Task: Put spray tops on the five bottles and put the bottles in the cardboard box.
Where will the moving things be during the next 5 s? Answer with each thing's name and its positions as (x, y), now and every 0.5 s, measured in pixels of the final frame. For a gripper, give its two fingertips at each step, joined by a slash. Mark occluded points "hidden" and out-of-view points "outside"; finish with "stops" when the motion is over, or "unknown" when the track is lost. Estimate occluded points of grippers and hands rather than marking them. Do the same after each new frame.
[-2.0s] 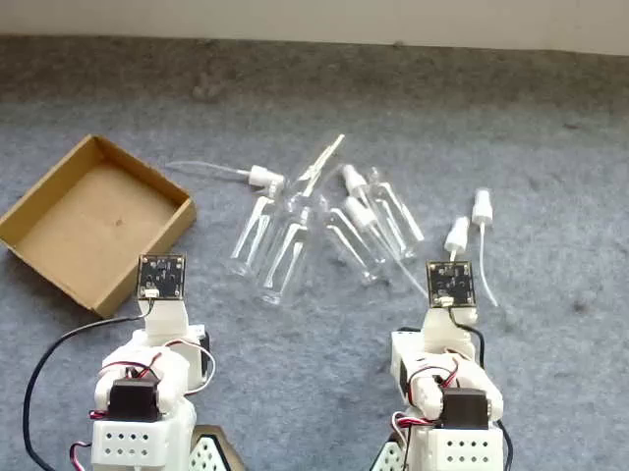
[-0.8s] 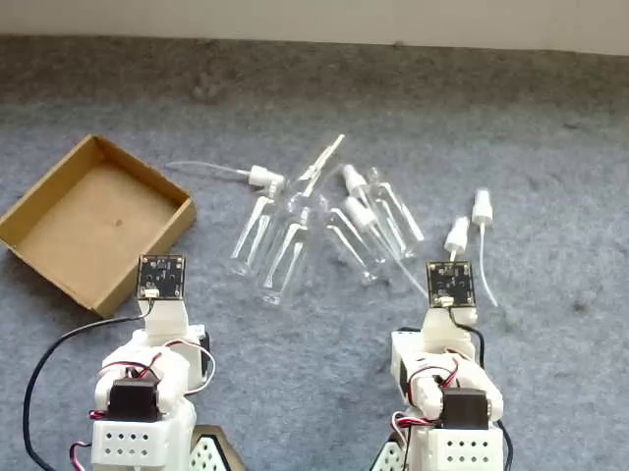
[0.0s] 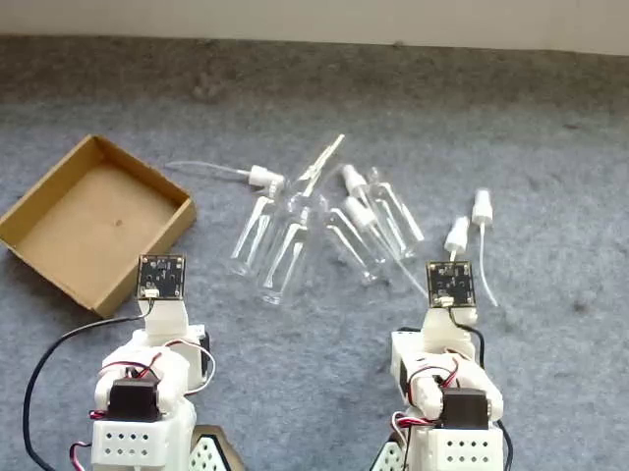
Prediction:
left gripper: (175, 336)/(182, 336) (175, 336)/(182, 336) (175, 336)/(182, 336) (175, 336)/(182, 336) (175, 336)/(182, 336) (175, 336)/(182, 336) (175, 330)/(182, 333) (171, 305)/(179, 308) (167, 279)/(175, 283) (183, 250)/(202, 258) (220, 223)/(259, 236)

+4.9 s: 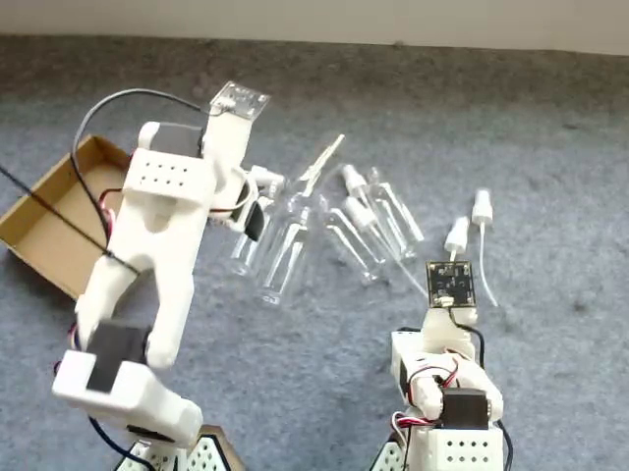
clear plastic bottle: (254, 232) (253, 232) (252, 232) (252, 232) (261, 232) (274, 237) (287, 243) (293, 256) (292, 266) (296, 269) (293, 257)
left gripper: (216, 226)/(255, 240) (228, 218)/(267, 228) (232, 231)/(273, 242) (234, 233)/(273, 245) (243, 233)/(279, 245) (253, 237)/(294, 254) (263, 242)/(311, 264) (267, 249)/(321, 274) (262, 260)/(317, 287) (267, 256)/(327, 279) (268, 238)/(328, 261)
right gripper: (404, 330)/(411, 329) (404, 330)/(411, 329) (404, 330)/(411, 329) (404, 330)/(411, 329) (404, 330)/(411, 329) (404, 330)/(411, 329) (404, 330)/(411, 329) (404, 330)/(411, 329) (404, 328)/(411, 327) (403, 330)/(410, 327) (441, 318)/(448, 318)

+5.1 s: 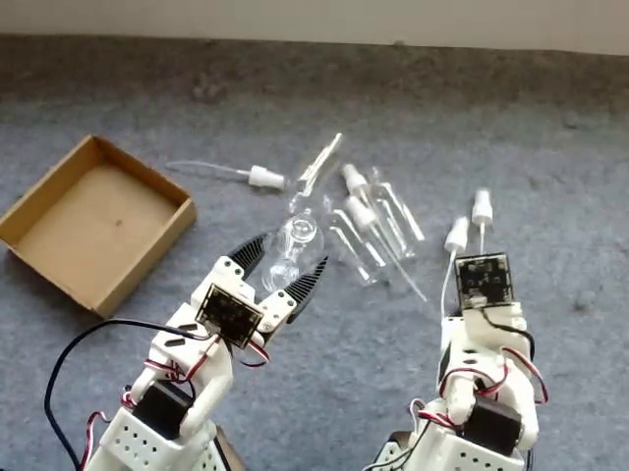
clear plastic bottle: (292, 254) (306, 273) (309, 279) stops
left gripper: (268, 233)/(328, 256) (285, 252)/(341, 281) (287, 259)/(344, 289) stops
right gripper: (452, 315)/(459, 315) (484, 277)/(493, 277) (482, 233)/(505, 233) (469, 217)/(500, 218) (462, 214)/(496, 216) (463, 218)/(495, 218) (464, 216)/(495, 216) (465, 212)/(495, 212) (465, 215)/(490, 213) (458, 220)/(479, 215) (472, 195)/(493, 191)

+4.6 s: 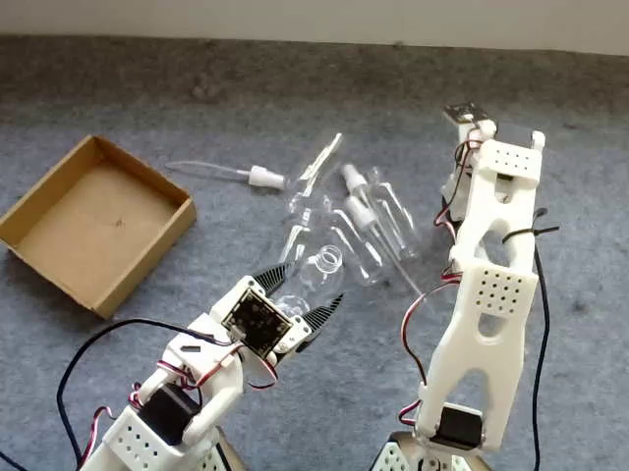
clear plastic bottle: (311, 283) (311, 281) (311, 279) (311, 278) (311, 280) (339, 286) (367, 315) (374, 339) stops
white spray top with tube: hidden hidden hidden hidden (455, 157) (456, 177) (448, 179) (438, 199) (435, 230) (424, 252) (439, 272)
left gripper: (289, 264)/(344, 293) (289, 261)/(345, 291) (289, 259)/(345, 288) (288, 258)/(345, 287) (284, 263)/(343, 290) (309, 266)/(378, 289) (340, 291)/(406, 327) (356, 307)/(409, 354) stops
right gripper: (457, 221)/(477, 215) (476, 189)/(497, 185) (495, 156)/(518, 155) (499, 135)/(524, 136) (441, 160)/(471, 160) (438, 176)/(473, 176) (423, 167)/(469, 166) (407, 189)/(462, 184) (404, 224)/(460, 217) (395, 249)/(450, 237) (410, 269)/(467, 258)

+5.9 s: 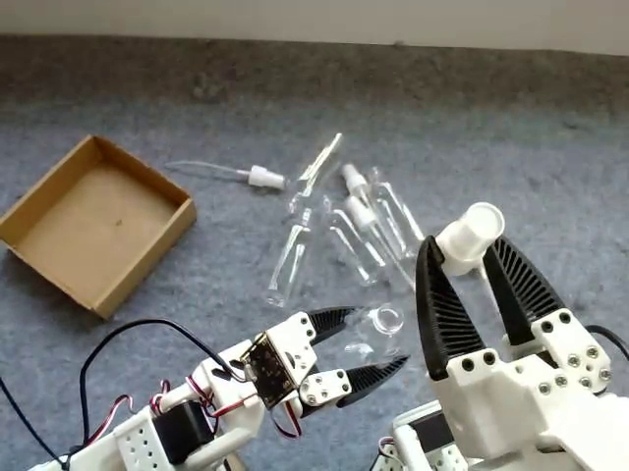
clear plastic bottle: (374, 339) (374, 339) (374, 339) (371, 335) (367, 332) (367, 332) (366, 332) (357, 320) (334, 290) (316, 266) (297, 249)
white spray top with tube: (462, 248) (432, 263) (422, 270) (402, 284) (389, 294) (390, 295) (391, 297) (378, 284) (346, 250) (319, 223) (295, 206)
left gripper: (356, 308)/(410, 355) (356, 308)/(409, 356) (356, 308)/(409, 356) (352, 303)/(403, 351) (349, 299)/(399, 347) (349, 300)/(399, 347) (349, 300)/(399, 347) (339, 288)/(392, 331) (315, 257)/(374, 291) (296, 233)/(360, 259) (269, 221)/(338, 239)
right gripper: (429, 237)/(492, 235) (401, 256)/(463, 246) (391, 267)/(449, 256) (375, 280)/(427, 269) (364, 290)/(413, 279) (366, 295)/(416, 281) (368, 300)/(419, 283) (370, 307)/(413, 291) (370, 315)/(392, 306) (369, 326)/(375, 323) (377, 322)/(383, 319)

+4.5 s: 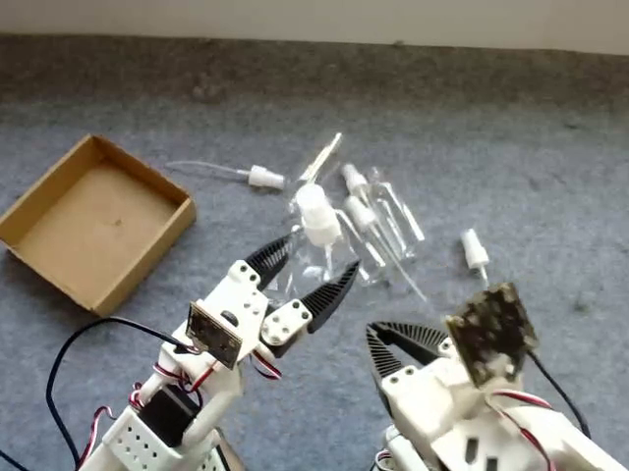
clear plastic bottle: (316, 266) (297, 249) (293, 245) (293, 245) (287, 241) (266, 222) (295, 242) (307, 254) (306, 254) (302, 252) (294, 245)
white spray top with tube: (319, 223) (295, 206) (290, 203) (290, 203) (281, 198) (248, 190) (279, 206) (296, 216) (288, 225) (284, 223) (276, 214)
left gripper: (296, 233)/(360, 259) (269, 221)/(338, 239) (263, 219)/(333, 235) (263, 219)/(333, 235) (256, 216)/(325, 231) (230, 202)/(308, 209) (261, 213)/(337, 229) (277, 221)/(350, 243) (276, 223)/(349, 244) (271, 222)/(345, 242) (262, 218)/(334, 234)
right gripper: (369, 326)/(375, 323) (377, 322)/(383, 319) (400, 310)/(406, 308) (395, 273)/(402, 271) (346, 263)/(352, 261) (295, 284)/(300, 281) (282, 284)/(288, 280) (295, 271)/(301, 268) (323, 255)/(329, 252) (318, 260)/(324, 256) (291, 278)/(297, 274)

